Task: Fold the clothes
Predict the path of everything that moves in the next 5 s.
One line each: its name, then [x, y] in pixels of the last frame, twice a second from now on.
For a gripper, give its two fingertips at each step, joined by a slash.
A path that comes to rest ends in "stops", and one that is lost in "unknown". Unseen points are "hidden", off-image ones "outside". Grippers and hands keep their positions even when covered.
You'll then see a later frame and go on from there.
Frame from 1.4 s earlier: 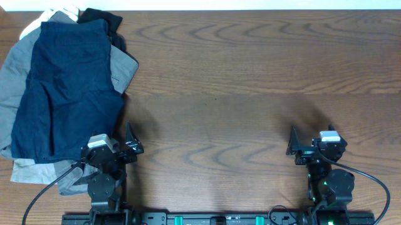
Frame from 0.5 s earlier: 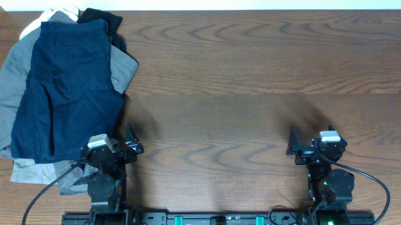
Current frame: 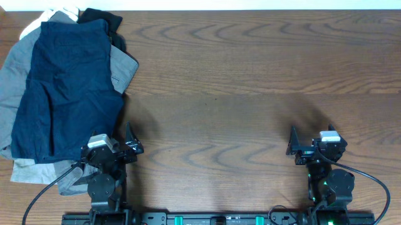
robot's left gripper: [97, 131]/[128, 123] [97, 131]/[128, 123] [97, 132]/[129, 124] [102, 133]/[133, 126] [97, 109]/[130, 102] [88, 74]/[123, 70] [89, 45]/[122, 43] [92, 61]/[118, 60] [93, 66]/[115, 65] [97, 68]/[112, 68] [98, 70]/[108, 68]
robot's right gripper: [293, 126]/[328, 125] [293, 126]/[328, 125] [293, 125]/[328, 123] [286, 126]/[320, 121] [285, 110]/[320, 102] [269, 70]/[297, 62] [261, 63]/[285, 56] [262, 71]/[281, 67] [265, 74]/[277, 71] stops

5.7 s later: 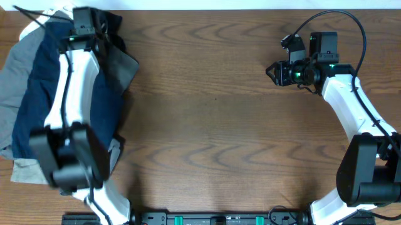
navy blue shorts: [68, 96] [143, 103] [176, 112] [210, 122] [215, 123] stops
robot's left gripper: [100, 57]/[101, 57] [186, 61]/[187, 61] [248, 97]/[248, 97] [250, 99]/[265, 107] [164, 52]/[187, 52] [149, 56]/[172, 54] [152, 62]/[175, 62] [152, 61]/[175, 63] stops
robot's right gripper: [267, 71]/[278, 69] [295, 63]/[307, 61] [315, 62]/[326, 61] [319, 59]/[332, 59] [276, 40]/[295, 35] [227, 49]/[240, 45] [244, 70]/[262, 71] [276, 80]/[288, 84] [270, 87]/[277, 91] [274, 88]/[276, 88] [278, 89]/[289, 93]

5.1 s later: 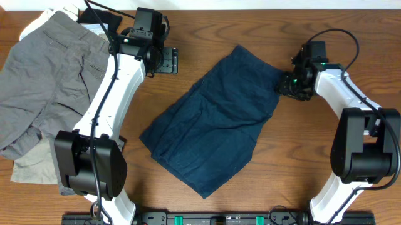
navy blue shorts: [215, 123] [215, 123] [224, 123] [259, 120] [248, 106] [254, 105] [264, 112] [264, 112] [264, 112] [274, 113] [283, 114]
robot's left gripper: [149, 61]/[173, 63] [149, 61]/[173, 63] [147, 61]/[171, 63] [136, 51]/[162, 52] [136, 52]/[162, 54] [136, 53]/[162, 54] [136, 53]/[162, 54] [132, 53]/[158, 54] [132, 54]/[158, 54] [132, 54]/[158, 55] [142, 57]/[166, 58]
robot's right gripper: [276, 89]/[287, 93] [272, 94]/[279, 96] [283, 92]/[283, 92] [317, 74]/[317, 74] [273, 34]/[273, 34] [301, 50]/[301, 50] [297, 54]/[315, 58] [242, 65]/[259, 65] [252, 82]/[254, 82] [289, 72]/[289, 72] [353, 111]/[353, 111]

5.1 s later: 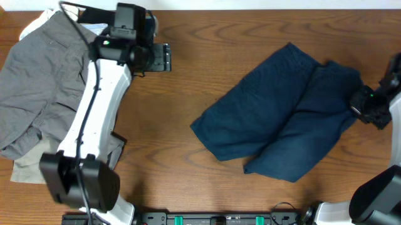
navy blue shorts: [285, 114] [293, 119] [292, 121] [292, 121] [289, 120] [270, 114] [235, 107] [228, 109] stops
robot's left gripper: [146, 58]/[170, 59] [193, 55]/[213, 62] [222, 76]/[238, 89] [231, 87]/[243, 98] [237, 100]/[238, 101] [209, 75]/[210, 76] [173, 70]/[178, 71] [176, 69]/[181, 69] [185, 68]/[191, 69] [197, 75]/[202, 76] [210, 83]/[216, 84]
robot's right gripper: [359, 115]/[359, 115] [366, 110]/[377, 122] [334, 93]/[356, 108] [322, 88]/[345, 101] [323, 88]/[345, 100] [323, 87]/[345, 99] [302, 85]/[322, 93] [293, 91]/[309, 96] [289, 92]/[296, 93] [293, 103]/[307, 104] [299, 104]/[299, 104]

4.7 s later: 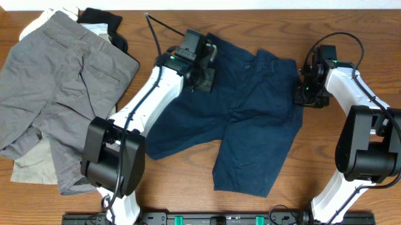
navy blue shorts: [227, 110] [227, 110] [252, 110] [263, 110] [263, 109] [263, 108] [263, 108] [268, 98] [273, 88] [271, 89] [261, 96]
robot's left gripper: [206, 79]/[211, 81] [210, 85]/[215, 86] [211, 86]/[216, 88] [203, 77]/[219, 81] [199, 82]/[216, 89] [179, 75]/[198, 79] [179, 74]/[202, 80] [180, 74]/[203, 80] [203, 77]/[224, 85] [213, 86]/[215, 87] [194, 102]/[199, 102]
robot's right gripper: [295, 103]/[306, 104] [301, 104]/[301, 104] [341, 90]/[341, 90] [333, 88]/[351, 98] [289, 87]/[316, 95] [282, 110]/[310, 118] [293, 96]/[319, 104] [299, 60]/[324, 68] [290, 52]/[315, 59] [284, 56]/[305, 61] [273, 74]/[291, 79]

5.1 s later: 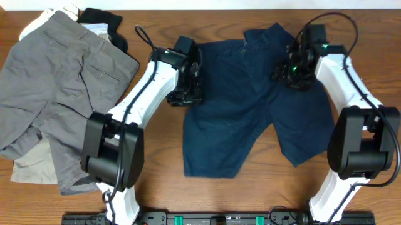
navy blue shorts: [258, 99] [258, 100] [266, 95] [279, 88] [279, 88] [278, 90] [257, 98] [239, 105] [232, 108] [225, 112] [222, 112]
robot's left gripper: [187, 103]/[203, 103] [180, 75]/[206, 79] [183, 54]/[211, 63] [190, 57]/[215, 65] [201, 56]/[224, 61] [210, 64]/[211, 64] [186, 72]/[187, 72] [169, 98]/[170, 98] [150, 105]/[164, 105] [148, 87]/[172, 86] [150, 73]/[175, 71]
robot's right gripper: [269, 82]/[287, 87] [257, 99]/[276, 103] [266, 98]/[285, 101] [289, 83]/[309, 87] [275, 74]/[295, 76] [273, 89]/[292, 92] [277, 103]/[296, 109] [282, 105]/[301, 111] [279, 108]/[299, 115] [282, 108]/[286, 109] [272, 111]/[272, 111]

